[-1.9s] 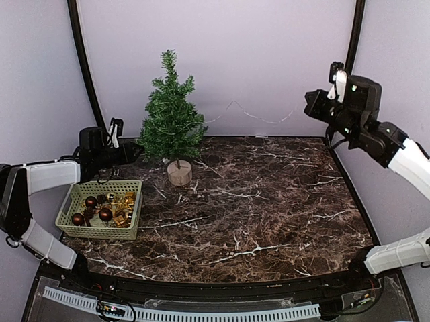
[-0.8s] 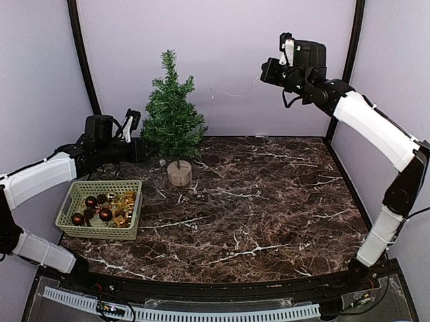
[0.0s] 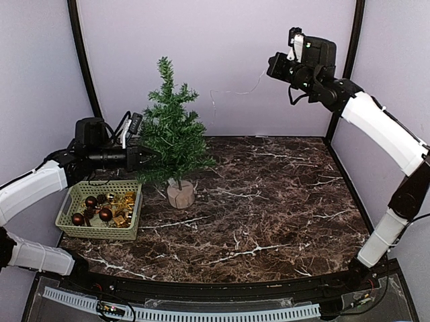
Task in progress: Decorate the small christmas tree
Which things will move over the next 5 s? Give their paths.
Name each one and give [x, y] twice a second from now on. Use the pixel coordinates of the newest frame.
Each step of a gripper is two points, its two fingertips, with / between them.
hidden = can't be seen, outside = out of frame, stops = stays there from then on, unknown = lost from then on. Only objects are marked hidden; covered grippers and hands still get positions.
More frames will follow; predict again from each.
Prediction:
small green christmas tree: [175, 141] [176, 148] [173, 152] stops
thin wire string lights: [214, 104] [216, 110] [209, 111] [202, 102] [192, 96] [188, 93] [186, 94] [180, 96] [170, 109] [165, 121] [172, 132]
robot's left gripper: [160, 156]/[161, 156] [160, 166]/[160, 168] [144, 168]/[149, 171] [125, 78]/[137, 78] [170, 65]/[178, 63] [190, 68]/[193, 66] [194, 64]/[194, 63] [176, 55]/[177, 55] [148, 77]/[148, 77] [131, 97]/[131, 97] [137, 110]/[137, 110]
robot's right gripper: [270, 61]/[271, 61] [271, 60]/[271, 61] [255, 62]/[256, 62] [237, 52]/[237, 53] [212, 45]/[212, 45] [199, 44]/[199, 44] [196, 47]/[196, 47] [201, 55]/[217, 57] [211, 58]/[229, 60] [200, 73]/[219, 72] [181, 82]/[203, 76]

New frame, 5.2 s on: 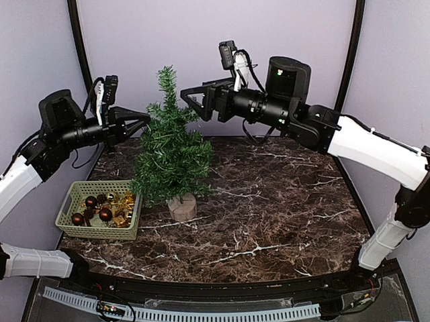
thin wire string lights: [175, 135] [176, 135] [176, 135] [176, 137] [176, 137] [177, 137] [178, 137] [184, 139] stops
robot's left gripper: [149, 117]/[149, 118] [166, 111]/[166, 111] [166, 105]/[169, 110] [144, 97]/[152, 108] [142, 112]/[150, 119] [145, 121]/[153, 127] [147, 128]/[157, 134] [150, 129]/[158, 132] [152, 129]/[159, 132] [151, 130]/[158, 133] [140, 129]/[150, 132]
robot's right gripper: [182, 93]/[203, 86] [193, 102]/[214, 96] [193, 103]/[214, 98] [191, 106]/[213, 100] [157, 115]/[185, 103] [162, 110]/[176, 105] [177, 111]/[178, 110] [200, 121]/[200, 121] [202, 119]/[202, 119] [193, 127]/[195, 127] [200, 119]/[213, 120]

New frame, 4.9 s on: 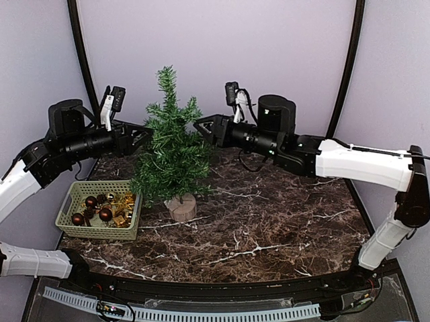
small green christmas tree: [173, 152] [173, 152] [173, 152] [173, 152] [173, 152] [177, 151] [180, 151] [188, 150] [200, 149] stops
thin wire string lights: [187, 139] [189, 139] [189, 139] [189, 139] [189, 139] [193, 139] [197, 140] [205, 140] [218, 141] stops
robot's left gripper: [144, 129]/[152, 132] [131, 139]/[145, 143] [119, 184]/[133, 182] [132, 202]/[143, 201] [145, 202]/[154, 205] [149, 199]/[154, 201] [152, 199]/[153, 199] [164, 195]/[164, 195] [173, 190]/[175, 190] [135, 181]/[150, 183] [100, 189]/[117, 182]
robot's right gripper: [195, 123]/[205, 124] [225, 119]/[245, 121] [233, 186]/[253, 185] [207, 210]/[226, 208] [206, 202]/[225, 198] [202, 191]/[214, 188] [202, 189]/[202, 189] [220, 183]/[220, 183] [227, 185]/[235, 183] [242, 169]/[265, 169] [270, 164]/[293, 168]

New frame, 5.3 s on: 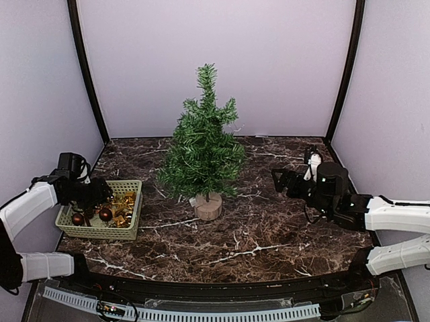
shiny gold ball ornament: [110, 197] [110, 197] [110, 196] [107, 190] [103, 181] [111, 175] [126, 175] [135, 175] [134, 172] [130, 170] [136, 169]
robot's left gripper: [97, 200]/[113, 191] [103, 195]/[113, 188] [105, 195]/[115, 189] [107, 197]/[117, 191] [100, 185]/[110, 178] [104, 171]/[112, 167] [131, 177]/[137, 177] [135, 171]/[142, 168] [133, 170]/[142, 168] [124, 169]/[135, 167] [134, 166]/[142, 164]

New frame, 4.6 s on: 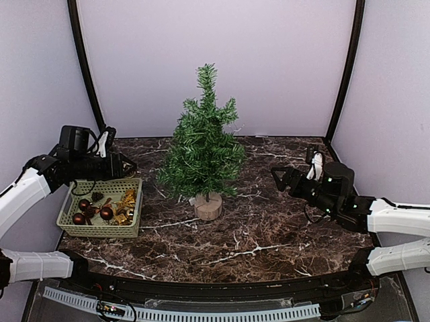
shiny gold ball ornament: [130, 170] [137, 169] [145, 170] [150, 172] [143, 172] [146, 171] [165, 161] [175, 155] [174, 156] [167, 161] [167, 181]
robot's left gripper: [126, 168]/[136, 166] [135, 166]/[144, 164] [144, 168]/[152, 166] [148, 170]/[156, 168] [142, 169]/[150, 169] [143, 170]/[147, 173] [174, 153]/[174, 159] [179, 147]/[177, 154] [179, 146]/[178, 153] [168, 154]/[171, 162] [167, 175]/[173, 182]
robot's right gripper: [273, 169]/[291, 174] [273, 168]/[291, 173] [274, 167]/[292, 173] [275, 167]/[292, 173] [269, 172]/[286, 174] [236, 171]/[248, 163] [197, 193]/[205, 180] [192, 183]/[196, 172] [192, 178]/[193, 178] [195, 175]/[195, 175] [189, 191]/[189, 191]

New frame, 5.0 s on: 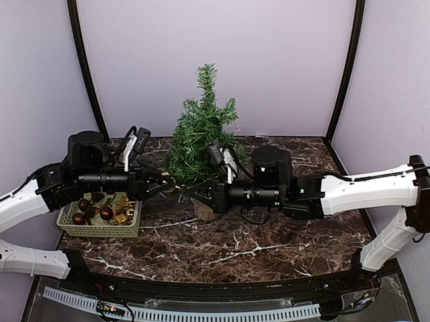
shiny gold ball ornament: [167, 182] [159, 179] [159, 174] [161, 170] [158, 166] [159, 170] [162, 173] [165, 173] [166, 172] [165, 170] [163, 168]
robot's left gripper: [167, 176]/[172, 182] [157, 171]/[164, 176] [156, 170]/[165, 172] [160, 163]/[167, 165] [157, 161]/[162, 163] [157, 166]/[163, 168] [160, 169]/[167, 171] [162, 168]/[169, 170] [165, 167]/[172, 168] [159, 162]/[166, 164] [160, 164]/[167, 166]
robot's right gripper: [189, 192]/[189, 192] [182, 188]/[182, 188] [181, 186]/[182, 186] [181, 183]/[181, 183] [175, 182]/[175, 182] [179, 181]/[179, 181] [180, 183]/[180, 183] stops

